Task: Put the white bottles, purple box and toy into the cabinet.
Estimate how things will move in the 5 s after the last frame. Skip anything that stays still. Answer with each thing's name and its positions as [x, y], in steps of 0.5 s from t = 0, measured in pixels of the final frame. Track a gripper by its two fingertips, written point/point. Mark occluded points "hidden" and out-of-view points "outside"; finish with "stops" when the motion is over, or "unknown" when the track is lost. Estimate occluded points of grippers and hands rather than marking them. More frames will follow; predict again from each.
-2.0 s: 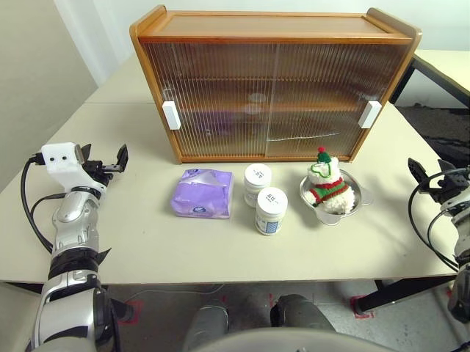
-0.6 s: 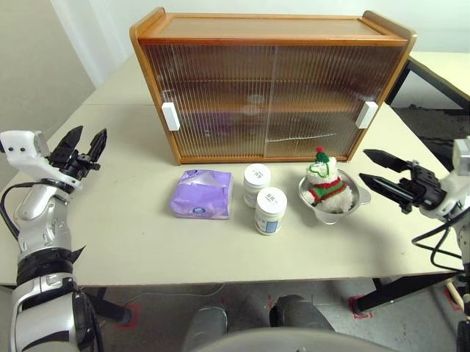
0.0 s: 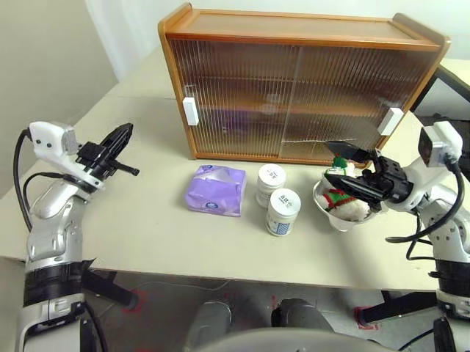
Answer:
ribbed glass sliding door: [240, 101] [234, 101] [240, 101] [269, 102] [304, 104] [333, 105] [336, 105] stops
left gripper: [130, 123]/[133, 125] [161, 111]/[164, 112] [181, 110]/[184, 112] [211, 109]/[214, 111] [243, 109]/[246, 111] [269, 109]/[272, 111] [226, 119]/[238, 127] [183, 130]/[205, 144] [167, 169]/[191, 183] [182, 180]/[206, 190] [192, 185]/[198, 187]
right gripper: [324, 174]/[325, 142] [322, 191]/[323, 154] [304, 188]/[308, 153] [302, 184]/[308, 149] [305, 178]/[311, 144] [306, 172]/[313, 140] [304, 164]/[312, 135] [302, 155]/[311, 130] [300, 150]/[310, 127] [298, 153]/[308, 131] [299, 153]/[310, 131]

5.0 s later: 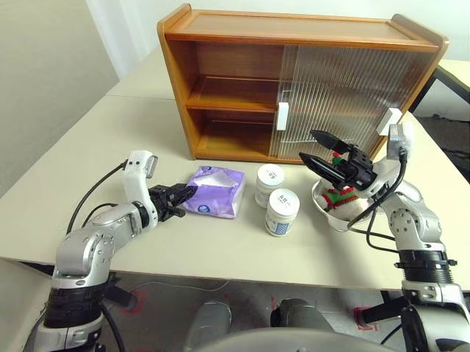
purple tissue pack: [214, 192] [205, 170] [211, 138] [216, 95] [214, 73] [231, 86] [228, 86] [235, 87] [240, 87] stops
left gripper: [192, 185]/[198, 187] [187, 157]/[191, 159] [186, 122]/[189, 122] [187, 78]/[190, 79] [192, 54]/[196, 56] [205, 63]/[209, 64] [199, 68]/[203, 70] [216, 61]/[220, 60] [203, 76]/[231, 78] [229, 97]/[243, 101] [241, 101]/[246, 103]

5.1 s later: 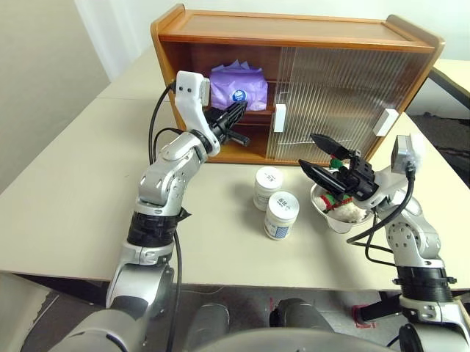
ribbed glass sliding door: [336, 107] [333, 107] [332, 107] [331, 107] [336, 107] [332, 106] stops
purple tissue pack: [239, 87] [230, 83] [227, 79] [225, 79] [230, 78] [226, 79] stops
white bottle: [268, 188] [266, 188] [265, 189] [264, 189] [268, 188] [265, 188] [264, 188] [261, 187] [244, 175] [221, 149] [218, 134]
left gripper: [243, 101]/[247, 103] [230, 94]/[233, 95] [225, 92]/[230, 95] [223, 107]/[237, 118] [231, 148]/[246, 177] [242, 172]/[254, 199] [254, 182]/[265, 208] [257, 188]/[266, 208] [240, 177]/[252, 194] [216, 153]/[234, 165] [211, 139]/[232, 147]
right gripper: [298, 160]/[310, 134] [298, 159]/[310, 133] [297, 160]/[309, 134] [301, 162]/[312, 135] [302, 167]/[309, 137] [299, 169]/[307, 139] [297, 170]/[305, 140] [298, 171]/[306, 141] [297, 172]/[306, 143] [294, 172]/[305, 143] [291, 173]/[302, 144]

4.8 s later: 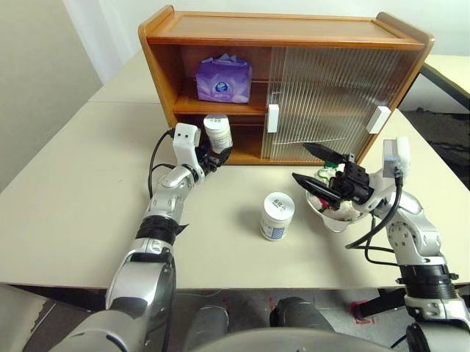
white bottle: [218, 134] [218, 133] [220, 133] [228, 134] stops
left gripper: [211, 139]/[232, 147] [210, 138]/[231, 146] [212, 139]/[232, 147] [220, 139]/[239, 147] [221, 139]/[240, 147] [219, 139]/[238, 147] [214, 141]/[233, 148] [208, 145]/[224, 149] [209, 144]/[218, 146] [211, 142]/[218, 143] [213, 140]/[217, 141]

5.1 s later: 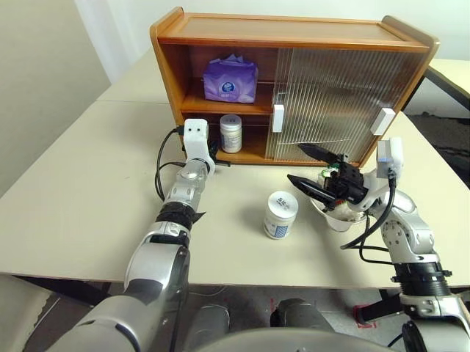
white bottle: [231, 133] [242, 133] [249, 132] stops
white bottle: [281, 215] [281, 216] [281, 216] [281, 216] [278, 216] [281, 217] [280, 218] [278, 217] [261, 199] [224, 155] [220, 139]
left gripper: [214, 140]/[217, 141] [227, 141]/[231, 142] [235, 137]/[239, 139] [241, 139]/[245, 140] [230, 142]/[234, 143] [235, 164]/[245, 183] [261, 190]/[268, 226] [276, 203]/[284, 239] [262, 192]/[274, 217] [220, 152]/[241, 164] [214, 139]/[235, 146]

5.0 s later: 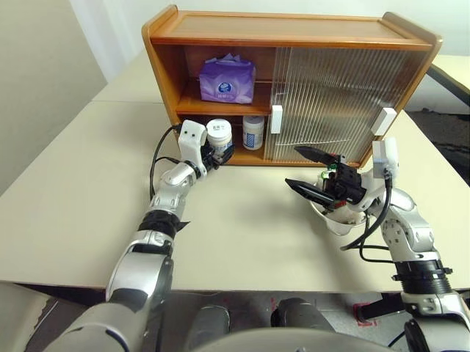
left gripper: [214, 139]/[235, 146] [217, 139]/[237, 146] [215, 137]/[235, 144] [213, 137]/[234, 143] [212, 137]/[234, 142] [211, 137]/[234, 142] [209, 137]/[235, 142] [208, 137]/[235, 142] [204, 144]/[233, 147] [222, 158]/[248, 167] [245, 166]/[264, 183]

